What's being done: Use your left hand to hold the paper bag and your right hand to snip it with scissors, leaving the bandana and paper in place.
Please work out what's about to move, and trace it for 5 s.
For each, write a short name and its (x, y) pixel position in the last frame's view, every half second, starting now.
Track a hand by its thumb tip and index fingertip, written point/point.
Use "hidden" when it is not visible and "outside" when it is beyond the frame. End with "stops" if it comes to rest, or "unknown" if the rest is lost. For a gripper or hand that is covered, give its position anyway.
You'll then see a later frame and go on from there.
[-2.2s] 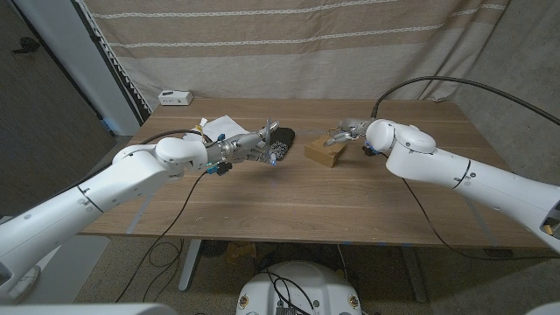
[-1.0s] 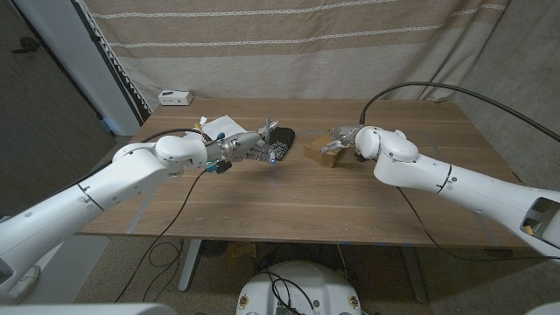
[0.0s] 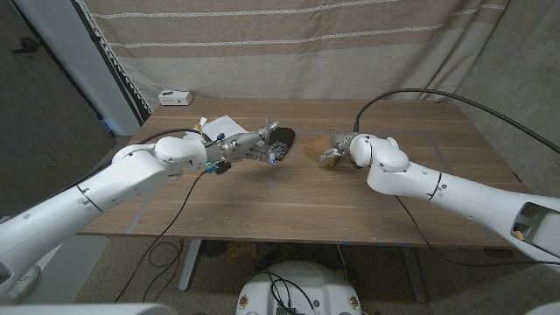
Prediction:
brown paper bag: (326, 150) (326, 151) (327, 150) (327, 149) (329, 140) (331, 129) (332, 119) (332, 111) (332, 106) (331, 104) (327, 102)
gray scissors: (268, 141) (268, 140) (267, 139) (267, 138) (268, 138) (268, 137) (270, 138) (272, 138) (274, 138) (278, 138) (282, 137)
left hand: (272, 162)/(278, 123) (272, 161)/(278, 122) (272, 161)/(277, 121) (272, 160)/(277, 121) (273, 159)/(278, 120) (274, 159)/(279, 120) (274, 159)/(280, 120) (275, 160)/(282, 121) (277, 161)/(284, 121) (281, 162)/(289, 121) (284, 164)/(293, 121)
right hand: (319, 160)/(329, 138) (323, 164)/(332, 142) (327, 161)/(331, 141) (331, 157)/(330, 141) (333, 148)/(331, 134) (336, 136)/(333, 124) (336, 126)/(332, 115) (337, 116)/(332, 107) (338, 112)/(331, 103) (337, 111)/(329, 101) (335, 109)/(325, 100)

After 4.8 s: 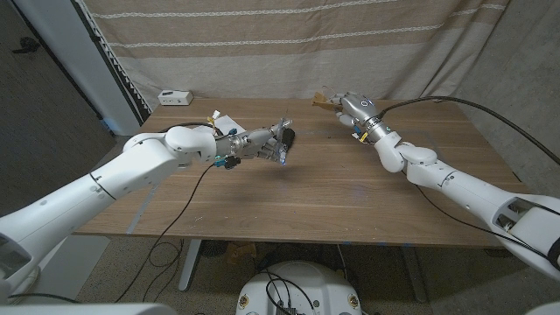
gray scissors: (280, 137) (285, 137) (291, 136) (295, 137) (299, 138) (301, 139) stops
left hand: (283, 162)/(291, 121) (286, 166)/(296, 122) (289, 166)/(301, 123) (292, 167)/(306, 124) (296, 168)/(311, 126) (298, 169)/(314, 125) (301, 170)/(316, 124) (301, 169)/(316, 125) (302, 169)/(315, 125) (302, 169)/(316, 126) (304, 168)/(317, 129)

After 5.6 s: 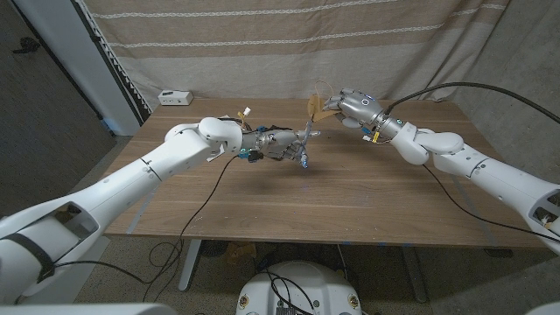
gray scissors: (306, 137) (308, 136) (310, 135) (313, 134) (315, 133) (316, 133) (317, 133) (316, 131) stops
left hand: (305, 167)/(319, 133) (309, 165)/(322, 137) (313, 164)/(324, 138) (318, 165)/(327, 139) (321, 167)/(329, 140) (323, 168)/(330, 140) (325, 169)/(329, 142) (326, 166)/(330, 140) (330, 157)/(328, 141) (332, 152)/(328, 142) (334, 151)/(329, 140)

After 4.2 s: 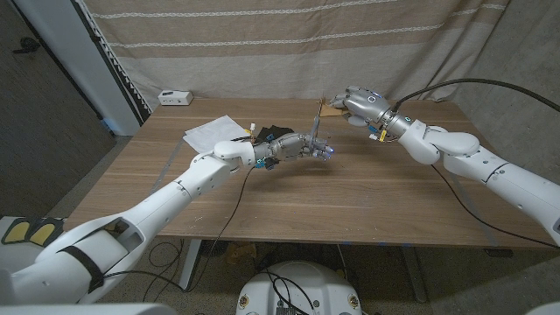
brown paper bag: (332, 108) (332, 108) (332, 106) (331, 107) (329, 110) (328, 114) (327, 119) (324, 118) (321, 117) (318, 115) (316, 115)
gray scissors: (315, 129) (316, 128) (318, 126) (319, 126) (318, 126) (316, 127) (314, 128) (306, 128) (297, 126) (291, 125) (287, 124)
left hand: (332, 152)/(328, 142) (333, 151)/(328, 142) (334, 151)/(330, 139) (335, 151)/(331, 139) (333, 152)/(329, 142) (330, 150)/(326, 147) (327, 149)/(322, 151) (319, 147)/(312, 150) (311, 146)/(302, 150) (305, 146)/(295, 149) (301, 145)/(291, 149)
right hand: (345, 112)/(329, 103) (345, 112)/(330, 103) (345, 111)/(330, 101) (344, 111)/(330, 101) (342, 113)/(328, 104) (339, 117)/(327, 108) (337, 121)/(325, 112) (334, 120)/(323, 111) (331, 118)/(320, 110) (328, 117)/(317, 108) (326, 116)/(316, 108)

